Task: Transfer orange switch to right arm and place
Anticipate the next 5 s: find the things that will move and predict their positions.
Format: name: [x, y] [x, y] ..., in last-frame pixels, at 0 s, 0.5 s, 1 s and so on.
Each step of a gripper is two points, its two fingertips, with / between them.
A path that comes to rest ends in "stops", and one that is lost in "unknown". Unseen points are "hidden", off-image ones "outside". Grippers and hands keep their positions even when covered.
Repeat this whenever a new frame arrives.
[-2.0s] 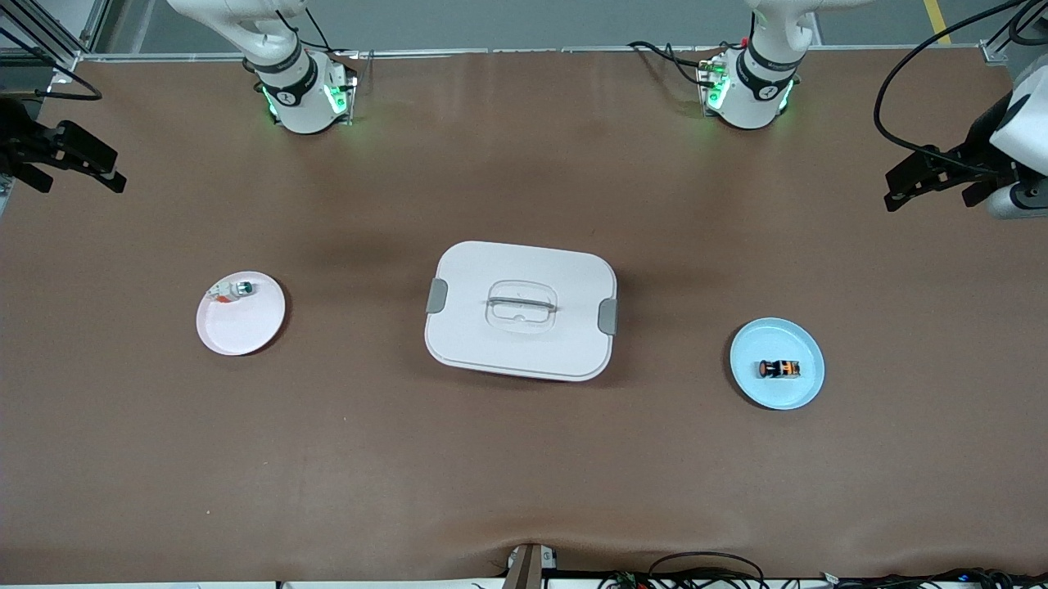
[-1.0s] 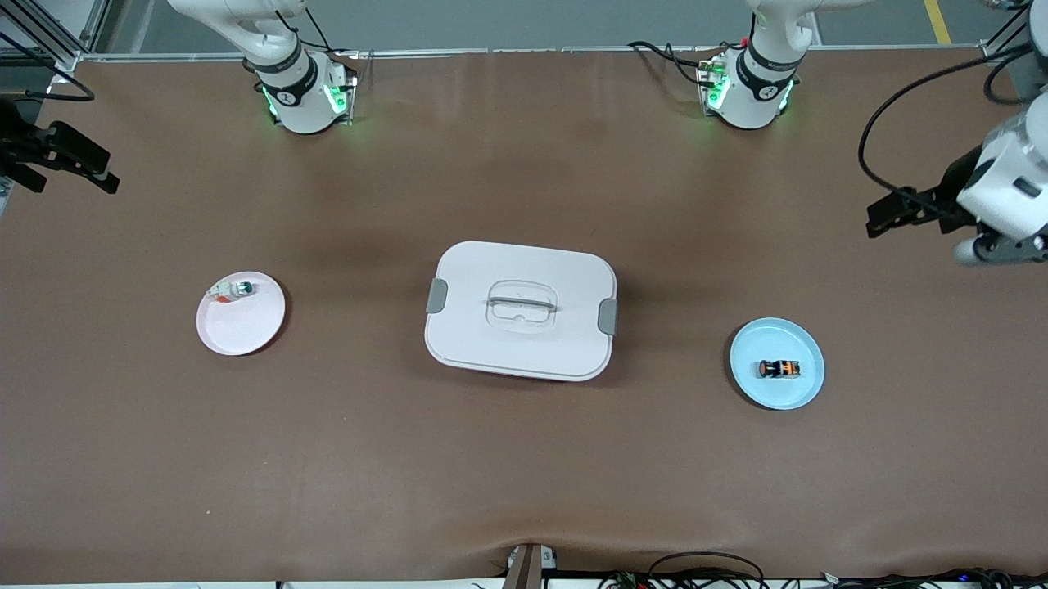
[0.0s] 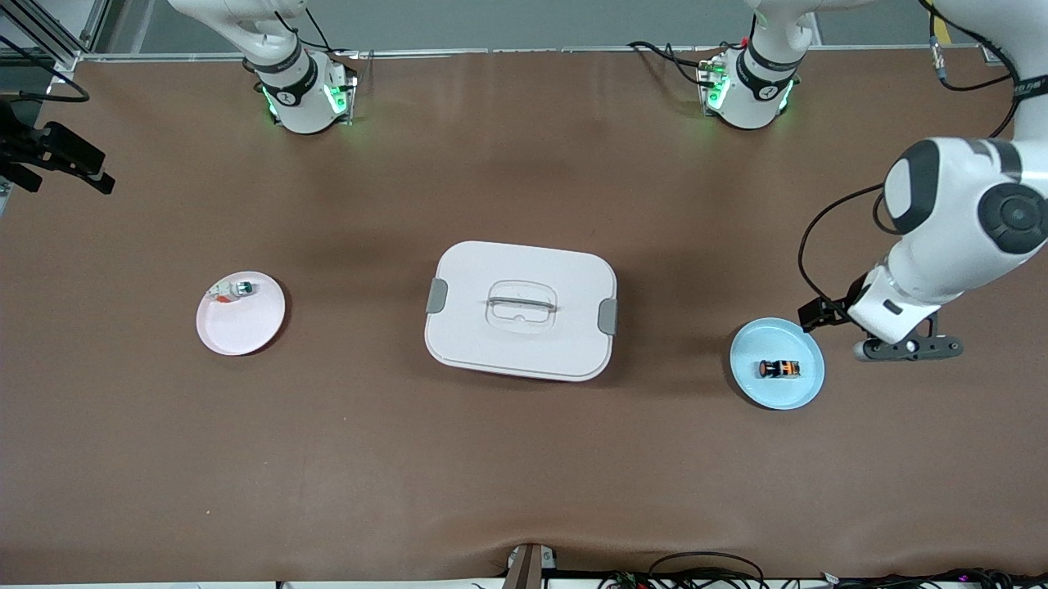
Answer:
orange and black switch: [780, 370] [780, 370] [780, 370] [780, 370] [780, 370] [780, 369] [785, 359] [794, 343] [750, 319] [659, 280] [553, 230]
robot's left gripper: [807, 327]/[861, 325] [784, 355]/[834, 355] [774, 368]/[820, 367] [769, 371]/[813, 370] [760, 371]/[803, 370] [764, 372]/[796, 372] [778, 374]/[812, 374] [793, 356]/[831, 356] [746, 326]/[784, 320] [650, 291]/[685, 276] [538, 232]/[569, 208]
robot's right gripper: [41, 186]/[109, 188] [41, 186]/[109, 188] [42, 186]/[110, 188] [42, 186]/[110, 188] [42, 186]/[110, 188] [41, 186]/[109, 188] [40, 183]/[107, 186] [37, 180]/[104, 183] [28, 181]/[94, 186] [56, 205]/[118, 210] [109, 243]/[163, 248]

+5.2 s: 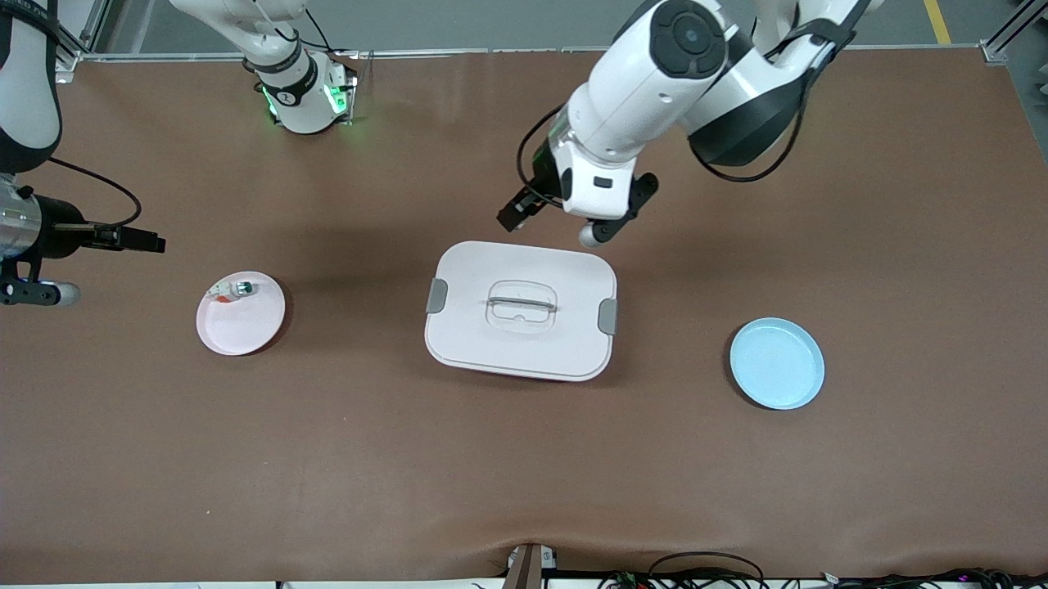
orange and black switch: [514, 211] [458, 216] [434, 218] stops
robot's left gripper: [506, 224]/[535, 198] [442, 233]/[461, 201] [420, 236]/[431, 199] [424, 242]/[433, 204] [427, 247]/[436, 209] stops
robot's right gripper: [106, 240]/[161, 246] [164, 244]/[208, 245] [262, 229]/[296, 221] [337, 215]/[370, 200] [372, 212]/[406, 196] [404, 229]/[439, 216] [414, 227]/[448, 214] [414, 227]/[449, 213] [420, 224]/[454, 211] [437, 227]/[458, 218] [441, 228]/[458, 220]

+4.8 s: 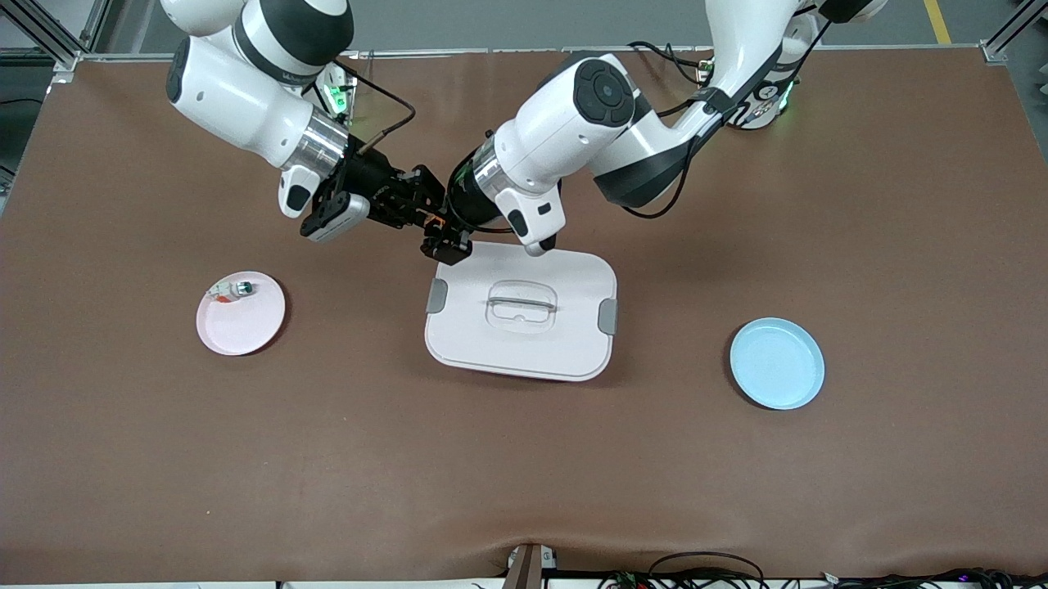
orange and black switch: [436, 221] [435, 224] [380, 246] [325, 268] [275, 289] [255, 305] [248, 313] stops
robot's left gripper: [430, 253]/[438, 215] [432, 260]/[442, 210] [466, 277]/[476, 225] [535, 281]/[562, 235] [647, 307]/[686, 266] [740, 331]/[784, 290] [821, 337]/[879, 307] [864, 313]/[932, 292] [902, 270]/[974, 257] [913, 217]/[986, 210] [904, 203]/[977, 197]
robot's right gripper: [441, 228]/[458, 220] [441, 229]/[458, 220] [379, 250]/[396, 233] [311, 275]/[325, 255] [256, 300]/[265, 280] [239, 317]/[246, 298] [227, 326]/[234, 309] [234, 327]/[241, 310] [235, 327]/[242, 310] [225, 340]/[238, 306] [210, 326]/[229, 286]

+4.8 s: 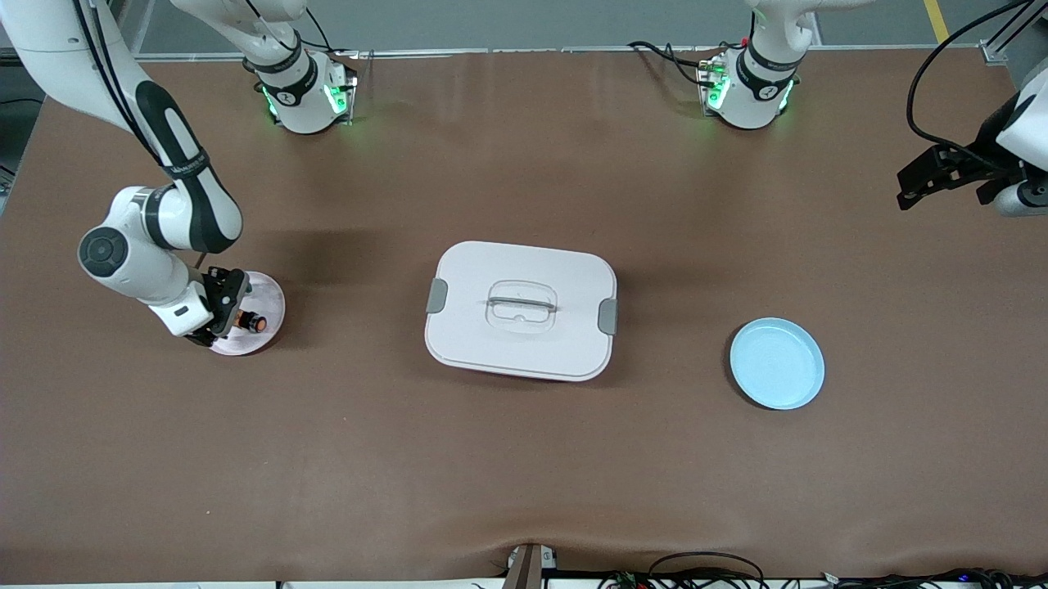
robot's right gripper: [221, 336]/[236, 297] [195, 311]/[222, 272] [158, 254]/[198, 223] [148, 214]/[197, 198] [150, 207]/[203, 200] [117, 191]/[175, 197] [81, 176]/[144, 185] [87, 186]/[147, 193] [78, 181]/[140, 186] [55, 178]/[121, 180] [58, 184]/[122, 184]

